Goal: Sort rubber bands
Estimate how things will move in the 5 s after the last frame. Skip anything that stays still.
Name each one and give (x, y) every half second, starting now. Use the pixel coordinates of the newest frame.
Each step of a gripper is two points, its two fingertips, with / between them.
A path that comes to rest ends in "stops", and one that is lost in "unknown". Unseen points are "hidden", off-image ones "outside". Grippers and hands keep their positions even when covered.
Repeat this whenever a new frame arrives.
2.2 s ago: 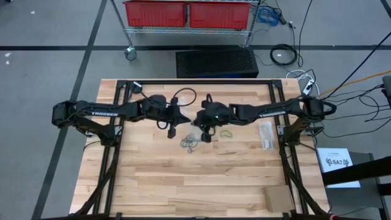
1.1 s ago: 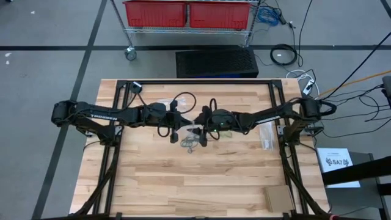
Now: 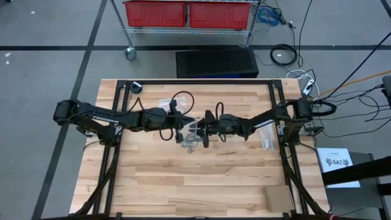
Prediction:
clear plastic zip bag: (192, 134) (194, 131) (197, 128) (198, 126) stops
green rubber band: (226, 134) (226, 134) (226, 134) hidden hidden hidden hidden (209, 127) (203, 123) (199, 122) (197, 122)
robot's right gripper: (189, 129)/(190, 126) (193, 128)/(195, 121) (203, 123)/(205, 115) (214, 125)/(216, 117) (225, 135)/(226, 127) (225, 137)/(227, 130) (223, 141)/(223, 141) (208, 124)/(208, 124) (204, 124)/(204, 124) (199, 123)/(199, 123) (198, 120)/(198, 120)

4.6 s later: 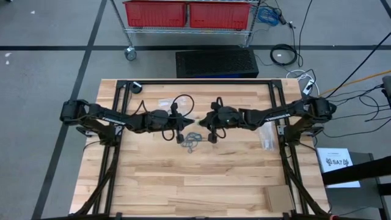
clear plastic zip bag: (200, 123) (200, 124) (201, 127) (202, 130) (205, 124) (207, 121) (207, 120) (203, 117) (194, 111) stops
green rubber band: (198, 122) (197, 122) (202, 124) (205, 126) (208, 123) (209, 121) (208, 120) (203, 116) (194, 111) stops
robot's left gripper: (195, 121)/(195, 121) (195, 121)/(195, 121) (195, 120)/(195, 120) (196, 116)/(196, 116) (196, 115)/(196, 115) (196, 117)/(196, 117) (196, 117)/(196, 117) (193, 110)/(193, 110) (185, 105)/(185, 105) (184, 107)/(184, 107) (183, 108)/(183, 108)
robot's right gripper: (198, 123)/(198, 123) (197, 122)/(197, 122) (196, 128)/(196, 124) (199, 133)/(199, 125) (207, 125)/(209, 116) (208, 127)/(209, 119) (209, 125)/(210, 123) (220, 123)/(222, 116) (218, 128)/(221, 121) (207, 126)/(211, 118) (205, 123)/(207, 118)

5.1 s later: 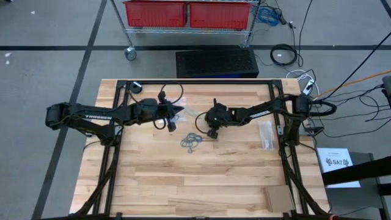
clear plastic zip bag: (191, 112) (193, 114) (195, 113) (195, 112) (194, 112) (194, 112) (194, 112) (196, 115) (198, 117) stops
green rubber band: hidden (204, 120) (199, 113) (198, 111) (197, 114) (196, 114) (194, 114) (193, 112) (192, 113) (195, 114) (198, 116)
robot's left gripper: (183, 108)/(183, 108) (183, 108)/(183, 108) (186, 108)/(186, 108) (186, 108)/(186, 108) (186, 107)/(186, 107) (186, 107)/(186, 107) (186, 107)/(186, 107) (187, 112)/(187, 112) (188, 114)/(188, 114) (190, 115)/(190, 115) (190, 117)/(190, 117)
robot's right gripper: (207, 123)/(207, 122) (205, 124)/(205, 124) (199, 108)/(199, 108) (199, 105)/(199, 105) (197, 110)/(197, 110) (197, 110)/(197, 110) (194, 113)/(194, 113) (194, 108)/(194, 108) (189, 114)/(189, 111) (194, 117)/(195, 109) (200, 113)/(201, 106)

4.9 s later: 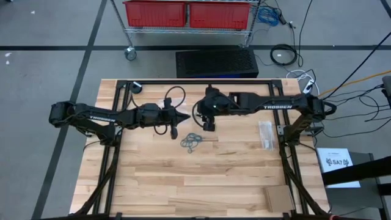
green rubber band: hidden hidden hidden (199, 117) (199, 118) (199, 121) (195, 123) (197, 124) (202, 124) (203, 126) (196, 122)
green rubber band: (198, 116) hidden hidden (200, 116) (200, 118) (200, 120) (196, 123) (198, 124) (203, 124) (205, 126) (197, 122)
robot's left gripper: (190, 116)/(190, 116) (192, 118)/(192, 118) (191, 115)/(191, 115) (187, 113)/(187, 113) (185, 115)/(185, 115) (185, 116)/(185, 116) (186, 118)/(186, 118) (189, 120)/(189, 120) (193, 121)/(193, 121) (194, 118)/(194, 118) (182, 111)/(182, 111)
robot's right gripper: (197, 114)/(198, 107) (200, 116)/(201, 109) (218, 120)/(219, 113) (218, 135)/(219, 129) (211, 121)/(212, 116) (207, 119)/(207, 118) (201, 118)/(201, 118) (200, 120)/(200, 119) (206, 118)/(206, 117) (210, 121)/(211, 114) (221, 120)/(226, 110)

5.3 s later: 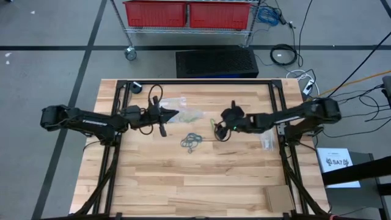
clear plastic zip bag: (189, 116) (189, 116) (189, 116) (189, 117) (189, 117) (188, 117) (189, 117) (191, 117) (204, 112) (219, 120) (224, 123)
green rubber band: (190, 118) (190, 118) (190, 118) (189, 119) (189, 119) (189, 118) (189, 119) (190, 119) (199, 113) (219, 114) (219, 115)
green rubber band: (191, 118) (191, 118) (191, 118) (191, 119) (190, 119) (190, 118) (189, 119) (190, 119) (199, 113) (219, 114) (219, 114)
green rubber band: (213, 124) (213, 124) (209, 123) (201, 119) (188, 116) (185, 116) (186, 115) (189, 118) (198, 113) (218, 114) (218, 115)
robot's left gripper: (179, 112)/(179, 112) (179, 112)/(179, 112) (179, 112)/(179, 112) (179, 113)/(179, 113) (179, 113)/(179, 113) (180, 114)/(180, 114) (180, 115)/(180, 115) (183, 113)/(183, 113) (205, 107)/(205, 107) (220, 129)/(220, 132) (218, 123)/(218, 131)
robot's right gripper: (214, 124)/(221, 116) (211, 125)/(218, 119) (209, 125)/(210, 125) (202, 122)/(202, 122) (190, 113)/(190, 113) (182, 113)/(182, 111) (186, 117)/(187, 110) (212, 114)/(212, 114) (229, 125)/(229, 125) (233, 137)/(233, 137) (232, 141)/(233, 141)

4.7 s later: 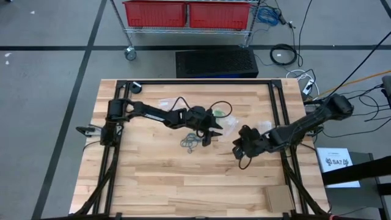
clear plastic zip bag: (224, 123) (224, 123) (219, 123) (212, 124) (209, 130) (208, 130) (207, 130) (205, 130) (203, 130) (202, 130) (201, 127)
green rubber band: (219, 114) (219, 116) (214, 114) (207, 120) (204, 128) (203, 128) (203, 128) (201, 128) (198, 129) stops
green rubber band: (219, 114) (219, 115) (214, 113) (207, 119) (203, 128) (203, 127) (202, 127) (200, 127) (198, 128) stops
green rubber band: (218, 114) (218, 116) (213, 114) (208, 121) (205, 129) (205, 129) (204, 128) (202, 129) (200, 129) stops
robot's left gripper: (222, 129)/(222, 135) (214, 121)/(214, 127) (212, 121)/(211, 126) (207, 110)/(205, 113) (208, 117)/(205, 122) (208, 121)/(206, 124) (210, 119)/(210, 119) (205, 116)/(205, 116) stops
robot's right gripper: (233, 142)/(233, 142) (231, 134)/(235, 133) (225, 124)/(228, 124) (222, 120)/(222, 120) (217, 123)/(217, 123) (218, 125)/(218, 125) (218, 127)/(219, 127) (218, 128)/(220, 124) (208, 123)/(210, 118) (206, 120)/(206, 118) (208, 121)/(209, 121)

